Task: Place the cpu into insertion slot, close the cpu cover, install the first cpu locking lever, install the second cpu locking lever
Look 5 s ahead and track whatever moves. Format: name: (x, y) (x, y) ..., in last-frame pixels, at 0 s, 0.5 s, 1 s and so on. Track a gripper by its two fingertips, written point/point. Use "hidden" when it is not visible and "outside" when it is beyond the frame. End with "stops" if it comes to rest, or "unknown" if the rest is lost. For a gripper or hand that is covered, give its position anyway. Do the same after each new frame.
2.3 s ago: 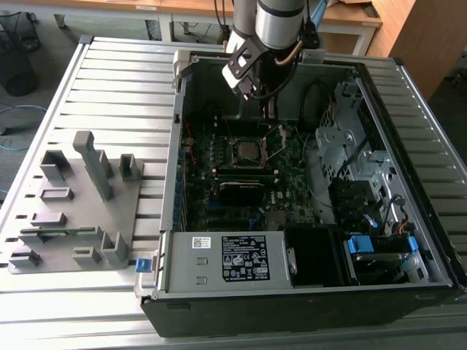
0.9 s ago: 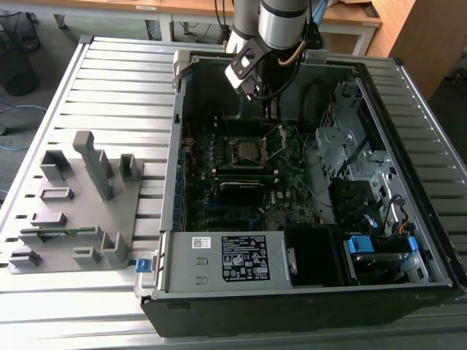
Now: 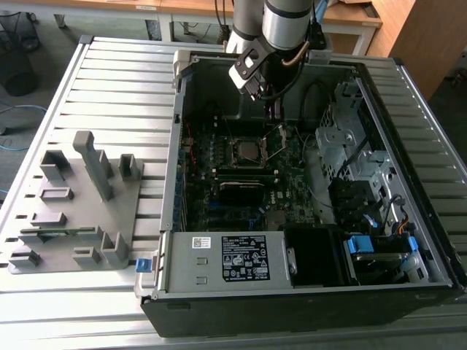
black robot gripper: (271, 125)/(272, 130) (271, 125)/(272, 130) (272, 125)/(273, 130) (274, 125)/(274, 130) (277, 125)/(278, 130) (279, 126)/(280, 130) (279, 126)/(280, 130) (280, 126)/(281, 130) (282, 126)/(282, 131) (285, 127)/(286, 131) (289, 127)/(290, 131)

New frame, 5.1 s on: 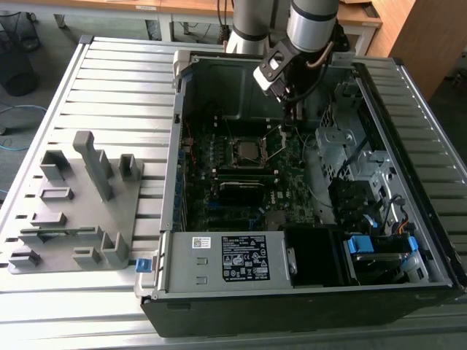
black robot gripper: (290, 127)/(290, 131) (294, 127)/(295, 132) (298, 128)/(299, 132) (298, 130)/(299, 134) (298, 132)/(299, 136) (297, 133)/(298, 137) (296, 132)/(296, 137) (290, 132)/(291, 136) (285, 131)/(286, 135) stops

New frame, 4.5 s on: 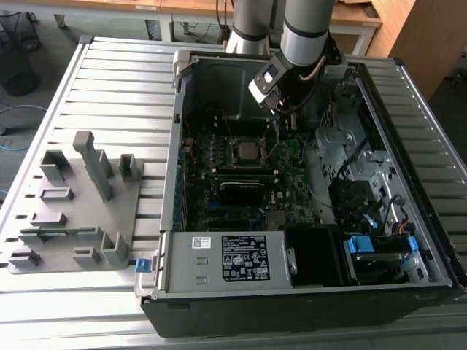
metal CPU socket cover: (271, 140) (270, 140) (270, 140) (269, 140) (268, 139) (267, 139) (265, 139) (264, 139) stops
black robot gripper: (285, 131)/(285, 135) (284, 131)/(284, 135) (283, 131)/(283, 135) (281, 131)/(282, 135) (280, 131)/(280, 135) (278, 131)/(278, 136) (275, 131)/(276, 135) (272, 131)/(273, 135) (270, 130)/(271, 135) stops

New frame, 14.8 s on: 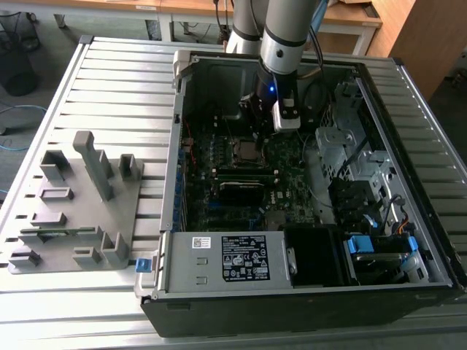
metal CPU socket cover: (260, 139) (260, 139) (260, 139) (260, 139) (258, 142) (255, 145) (252, 148) (249, 150) stops

